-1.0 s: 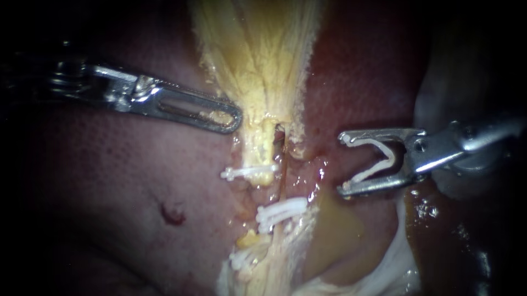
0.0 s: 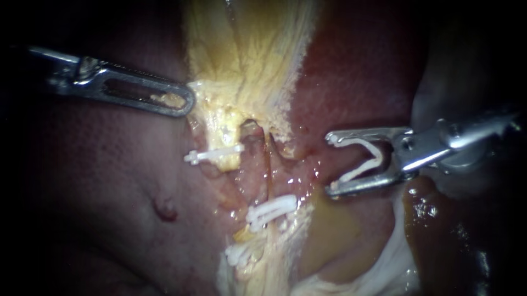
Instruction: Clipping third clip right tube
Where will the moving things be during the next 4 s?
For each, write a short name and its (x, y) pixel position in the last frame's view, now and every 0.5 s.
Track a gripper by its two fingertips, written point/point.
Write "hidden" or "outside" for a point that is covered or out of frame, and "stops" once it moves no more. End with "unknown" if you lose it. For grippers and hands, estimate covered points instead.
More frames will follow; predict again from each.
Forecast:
white surgical clip: (358, 161) (311, 158) (281, 155) (273, 161) (270, 171) (269, 173) (272, 170) (274, 164) (280, 160)
thin reddish tube: (270, 166) (269, 166) (268, 166) (268, 167) (267, 170) (267, 168) (271, 165) (276, 165) (282, 165)
right gripper: (326, 138)/(326, 192) (283, 138)/(283, 183) (253, 138)/(253, 180) (247, 145)/(245, 183) (239, 158)/(245, 195) (235, 160)/(246, 197) (238, 158)/(249, 192) (238, 163)/(242, 180) (243, 162)/(246, 176)

